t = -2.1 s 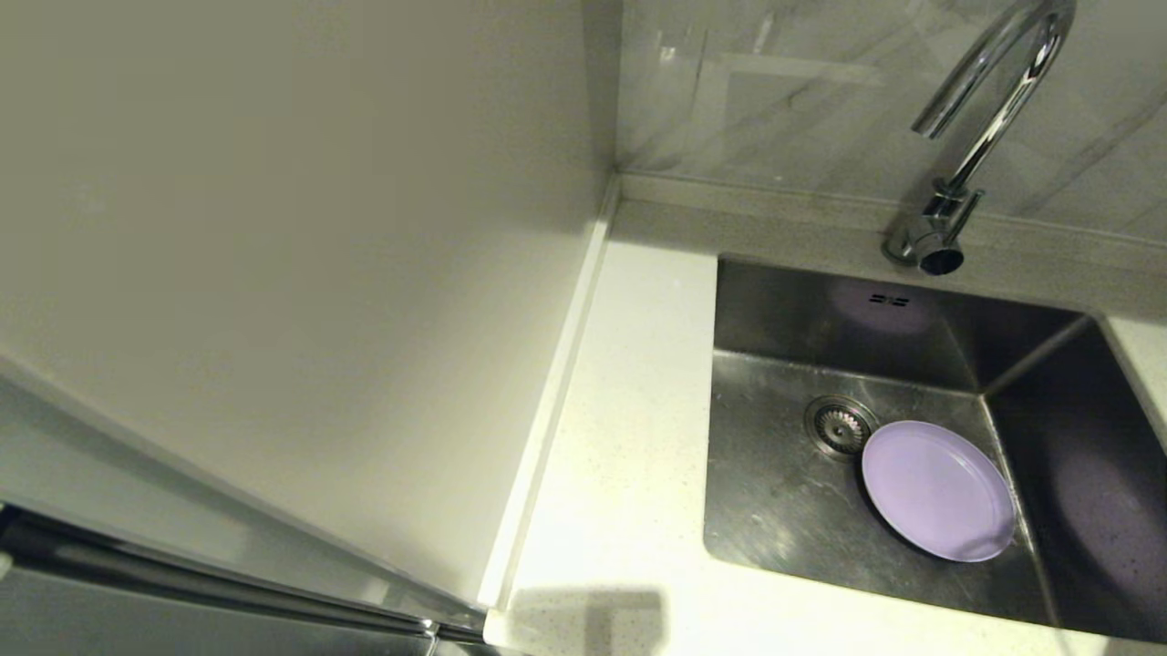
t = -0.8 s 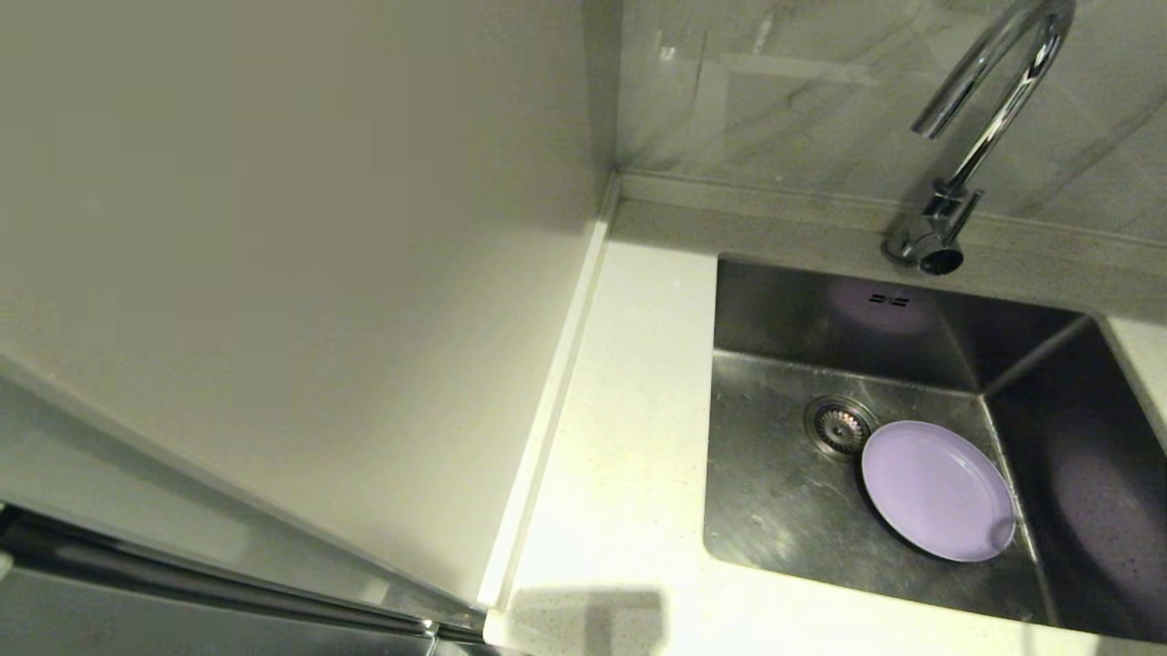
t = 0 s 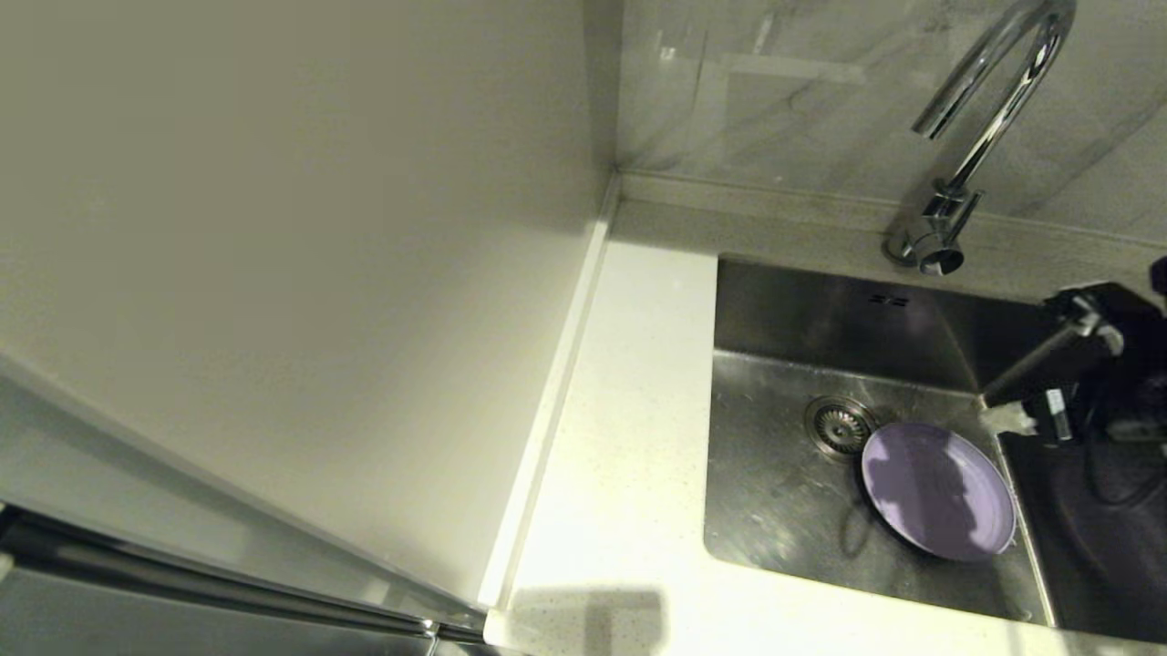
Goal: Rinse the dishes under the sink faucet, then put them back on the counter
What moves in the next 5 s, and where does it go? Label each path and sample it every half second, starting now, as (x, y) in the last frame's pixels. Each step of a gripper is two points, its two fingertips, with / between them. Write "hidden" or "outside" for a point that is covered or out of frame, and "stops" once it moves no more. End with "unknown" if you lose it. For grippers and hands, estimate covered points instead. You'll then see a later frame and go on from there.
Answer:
purple plate: (937, 490) (937, 490) (937, 490) (937, 490) (937, 490) (937, 490) (937, 490) (937, 490) (937, 490) (944, 468) (940, 462)
robot's right gripper: (990, 415)/(1076, 404) (912, 475)/(988, 453) (861, 466)/(935, 446) (850, 463)/(924, 449) (819, 459)/(888, 449) (828, 454)/(895, 444) (838, 458)/(905, 450) (827, 454)/(893, 450) (853, 453)/(876, 452) (872, 442)/(874, 442) (892, 419)/(894, 419)

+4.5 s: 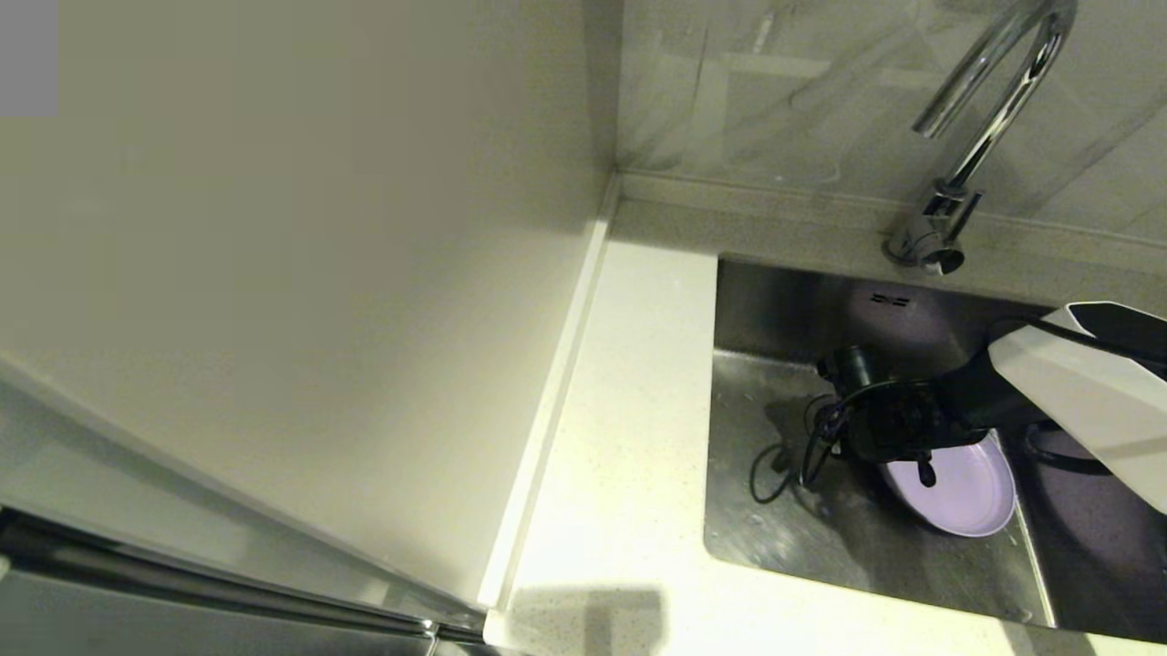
purple plate: (945, 466) (939, 462) (934, 457) (878, 431) (842, 393) (854, 402) (896, 383) (950, 363) (1136, 341) hidden hidden
robot's right gripper: (872, 441)/(874, 441) (894, 418)/(896, 418) (907, 409)/(909, 409) (861, 362)/(863, 363) (873, 285)/(874, 287) (876, 312)/(877, 314) (902, 242)/(903, 244) (970, 272)/(971, 274) (1142, 269)/(1145, 270) outside outside

